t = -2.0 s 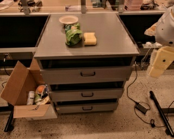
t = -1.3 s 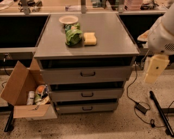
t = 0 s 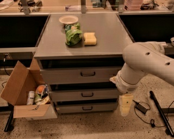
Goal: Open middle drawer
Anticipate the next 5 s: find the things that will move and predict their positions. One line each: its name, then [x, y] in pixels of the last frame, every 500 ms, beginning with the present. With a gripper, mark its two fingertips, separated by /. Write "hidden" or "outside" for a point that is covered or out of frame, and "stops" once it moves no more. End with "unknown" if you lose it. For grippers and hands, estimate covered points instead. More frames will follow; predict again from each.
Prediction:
robot gripper: [110, 80]/[124, 115] [110, 84]/[123, 118] [110, 92]/[122, 122] [109, 95]/[120, 123] [109, 94]/[119, 122] [110, 92]/[120, 118] [110, 89]/[118, 113] [109, 87]/[117, 110] [109, 87]/[114, 107] [107, 87]/[111, 103] [107, 88]/[108, 98]

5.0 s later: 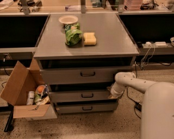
grey drawer with black handle: [87, 93] [87, 94] [87, 95] [87, 95] [87, 96] [87, 96] [87, 96] [87, 96] [87, 96] [87, 97] [87, 98]
robot gripper: [107, 88]/[108, 98] [107, 89]/[108, 97] [107, 90]/[109, 97] [107, 92]/[108, 97] [107, 93]/[109, 99] [107, 93]/[109, 101] [107, 94]/[110, 102] [105, 92]/[111, 107] [103, 90]/[113, 112] [102, 93]/[111, 114] [102, 96]/[107, 110]

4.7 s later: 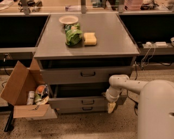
grey drawer with black handle: [87, 97] [87, 98] [87, 99] [87, 99] [88, 100] [88, 100] [88, 100] [88, 100] [87, 101] [87, 102] [88, 105]
robot gripper: [102, 94]/[109, 113] [102, 97]/[106, 109] [103, 99]/[106, 108] [103, 100]/[106, 109] [103, 100]/[107, 110] [103, 99]/[110, 115] [103, 98]/[114, 121] [104, 101]/[111, 122] [104, 103]/[108, 118] [104, 106]/[107, 115] [105, 110]/[107, 117]

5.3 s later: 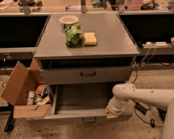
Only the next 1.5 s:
robot gripper: [105, 112]/[107, 118] [106, 113]/[108, 119] [105, 111]/[110, 125] [104, 108]/[113, 130]

